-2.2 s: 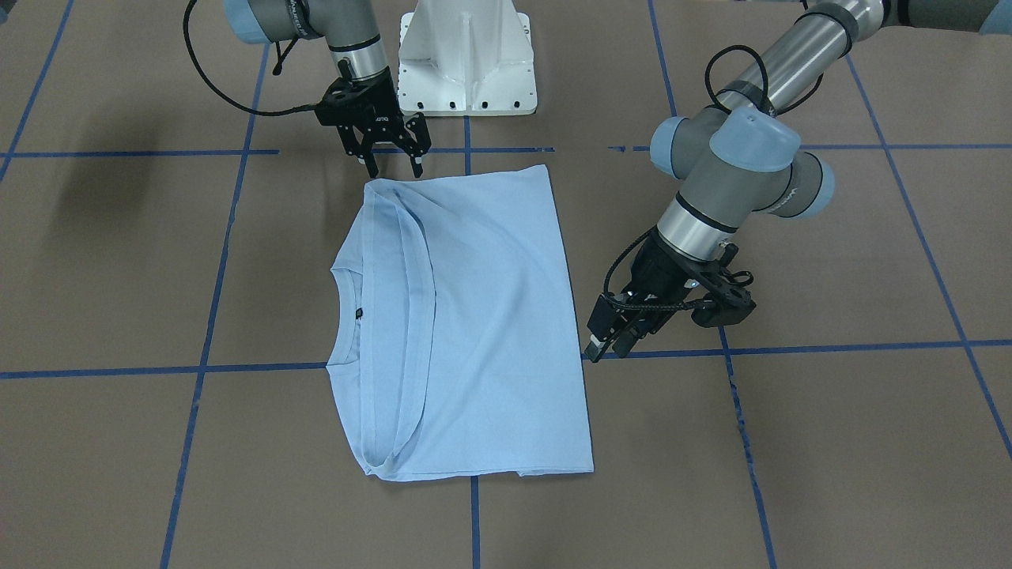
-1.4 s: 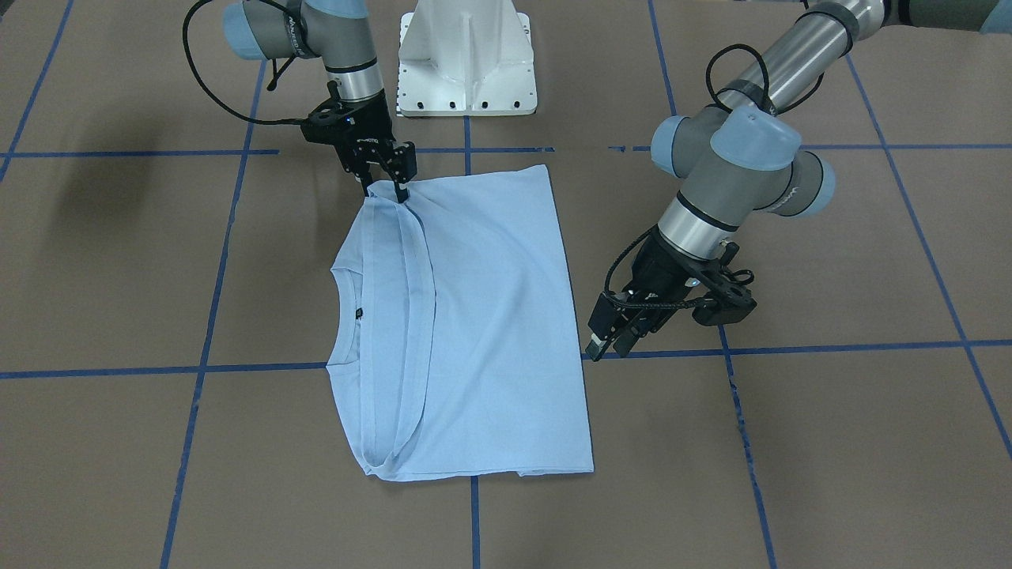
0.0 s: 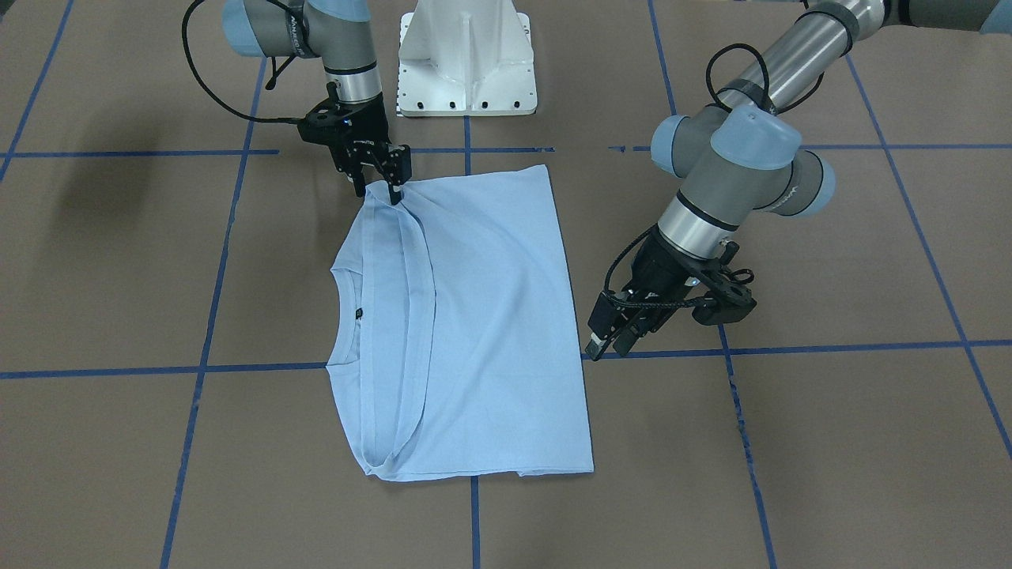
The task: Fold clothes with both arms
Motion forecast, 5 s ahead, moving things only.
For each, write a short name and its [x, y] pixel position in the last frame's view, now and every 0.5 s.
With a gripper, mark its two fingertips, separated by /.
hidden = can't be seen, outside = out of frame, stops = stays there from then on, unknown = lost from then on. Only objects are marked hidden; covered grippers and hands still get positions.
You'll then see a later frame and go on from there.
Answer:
light blue T-shirt: [463, 326] [463, 326] [463, 326] [461, 321] [457, 317] [455, 316] [455, 316] [455, 316] [455, 313] [455, 302] [461, 257]
robot's left gripper: [617, 354]/[592, 358] [617, 354]/[592, 358] [618, 353]/[593, 356] [597, 297]/[576, 302] [547, 198]/[529, 204] [541, 174]/[523, 181] [537, 165]/[519, 172] [531, 161]/[516, 167] [521, 160]/[521, 160] [530, 140]/[530, 140] [532, 88]/[531, 88]
robot's right gripper: [396, 205]/[363, 198] [385, 206]/[376, 204] [381, 200]/[379, 200] [379, 192]/[377, 192] [367, 187]/[365, 187] [365, 187]/[363, 187] [365, 187]/[364, 186] [366, 186]/[364, 186] [366, 186]/[365, 185] [375, 175]/[374, 175] [384, 130]/[383, 129]

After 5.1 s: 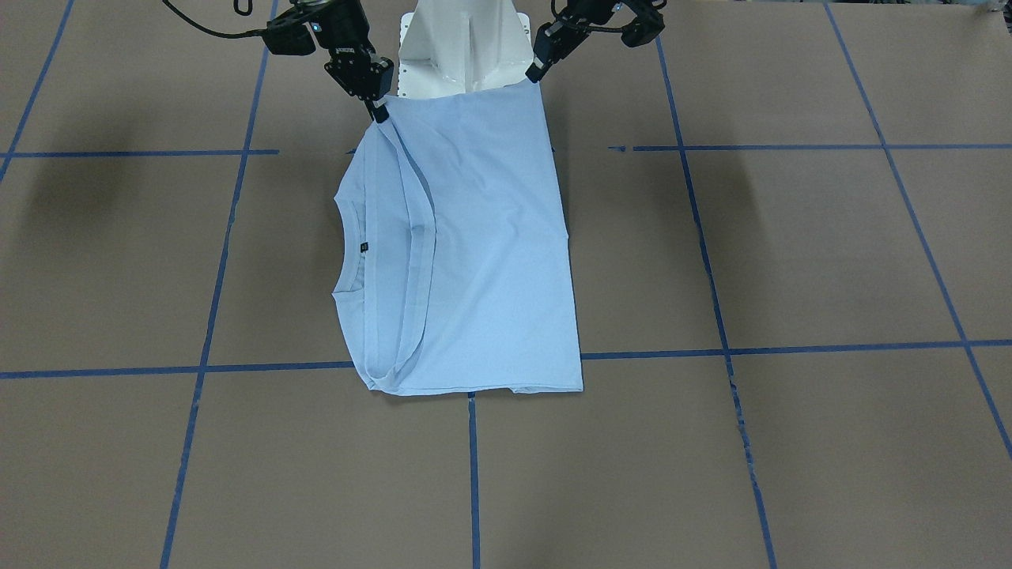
light blue T-shirt: [462, 248] [462, 273] [462, 297] [462, 322] [466, 330] [470, 338] stops
robot's left gripper: [530, 84]/[530, 84] [549, 144]/[548, 144] [570, 243]/[569, 244] [583, 310]/[583, 310] [621, 417]/[610, 420] [680, 428]/[625, 437] [829, 383]/[765, 371] outside outside outside outside
robot's right gripper: [384, 124]/[382, 124] [384, 171]/[383, 171] [360, 250]/[358, 250] [371, 312]/[369, 310] [369, 442]/[337, 423] [327, 482]/[271, 454] [124, 471]/[61, 455] outside outside outside outside

